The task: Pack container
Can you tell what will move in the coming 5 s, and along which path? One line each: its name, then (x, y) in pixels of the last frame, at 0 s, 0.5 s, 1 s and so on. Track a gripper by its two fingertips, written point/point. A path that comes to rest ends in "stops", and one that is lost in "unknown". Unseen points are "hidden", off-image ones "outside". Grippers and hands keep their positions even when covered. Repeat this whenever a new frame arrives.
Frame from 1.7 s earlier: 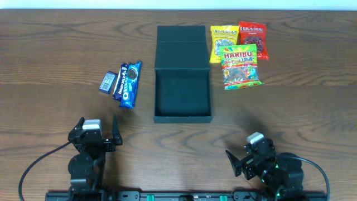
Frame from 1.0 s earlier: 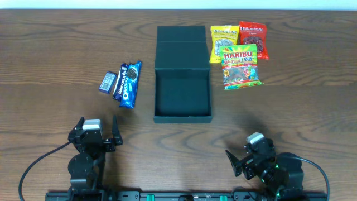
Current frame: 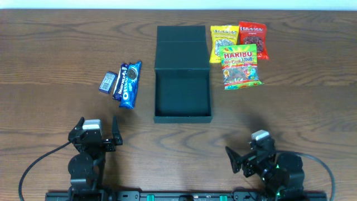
green Haribo candy bag: (240, 67) (240, 67) (240, 67) (240, 67) (240, 67) (240, 67) (237, 74) (230, 80) (208, 73) (189, 86) (188, 94)
right gripper: (226, 147)/(248, 143) (228, 134)/(249, 131) (231, 120)/(250, 119) (232, 97)/(252, 97) (233, 71)/(254, 73) (230, 81)/(247, 82) (232, 86)/(242, 87) (229, 89)/(238, 90) (209, 87)/(216, 88) (188, 96)/(196, 94) (182, 89)/(197, 89)

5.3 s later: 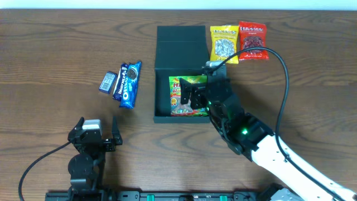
blue Oreo pack: (131, 85) (131, 85) (131, 85) (131, 85) (131, 85) (131, 85) (131, 85) (131, 85) (132, 84) (131, 81) (147, 75)
left gripper: (83, 117)/(115, 116) (83, 117)/(115, 116) (83, 117)/(115, 116) (105, 114)/(129, 116) (109, 106)/(133, 106) (108, 85)/(132, 86) (119, 86)/(140, 86) (122, 89)/(141, 90) (125, 89)/(139, 90) (124, 86)/(137, 87) (139, 85)/(153, 86)
right gripper: (181, 79)/(204, 81) (199, 106)/(221, 103) (231, 139)/(262, 136) stops

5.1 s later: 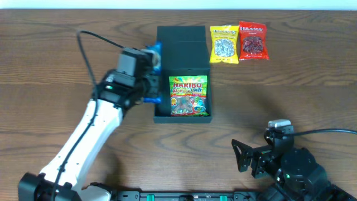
blue Oreo pack: (153, 73) (170, 92) (165, 95) stops
left gripper: (144, 85)/(158, 87) (163, 98)/(178, 99) (159, 97)/(181, 99) (147, 102)/(170, 104) (123, 121)/(147, 123) (120, 126)/(146, 129) stops
right gripper: (233, 140)/(264, 137) (233, 140)/(264, 137) (233, 140)/(264, 137) (233, 140)/(264, 137) (233, 140)/(264, 137) (233, 136)/(265, 133) (239, 102)/(268, 100) (245, 67)/(270, 68) (250, 46)/(270, 49) (243, 54)/(264, 56) (246, 48)/(263, 49)

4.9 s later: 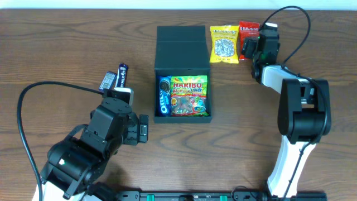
red Hacks candy bag: (253, 41) (254, 41) (256, 43) (251, 48) (211, 62) (192, 78) (187, 85) (187, 89) stops
right gripper: (245, 47)/(264, 49) (248, 49)/(258, 50) (250, 50)/(259, 52) (248, 54)/(256, 54) (215, 66)/(220, 62) (198, 81)/(200, 75) (194, 87)/(195, 82) (191, 87)/(196, 68) (188, 59)/(206, 45) (195, 51)/(218, 43) (212, 47)/(234, 45)

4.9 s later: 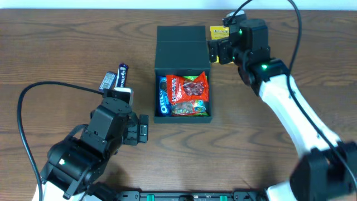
yellow Hacks candy bag: (224, 44) (224, 44) (225, 43) (226, 40) (229, 32) (221, 43) (205, 67) (189, 92) (188, 100) (188, 103) (188, 103)
right gripper: (210, 47)/(233, 45) (217, 47)/(237, 47) (219, 52)/(233, 52) (221, 53)/(231, 53) (225, 47)/(233, 47) (221, 55)/(227, 54) (209, 75)/(213, 72) (197, 95)/(199, 89) (195, 100)/(197, 94) (194, 104)/(196, 96) (195, 105)/(198, 92)

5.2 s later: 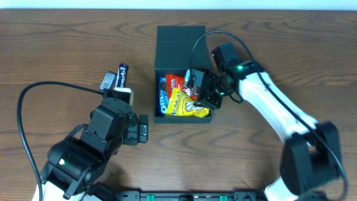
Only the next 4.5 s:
left gripper: (121, 126)/(146, 129) (121, 126)/(146, 129) (121, 126)/(146, 129) (117, 125)/(142, 127) (110, 108)/(134, 109) (110, 88)/(132, 90) (115, 82)/(134, 83) (116, 81)/(134, 82) stops
right gripper: (195, 104)/(199, 89) (204, 102)/(213, 87) (218, 113)/(231, 100) (215, 132)/(232, 113) (214, 140)/(233, 118) stops

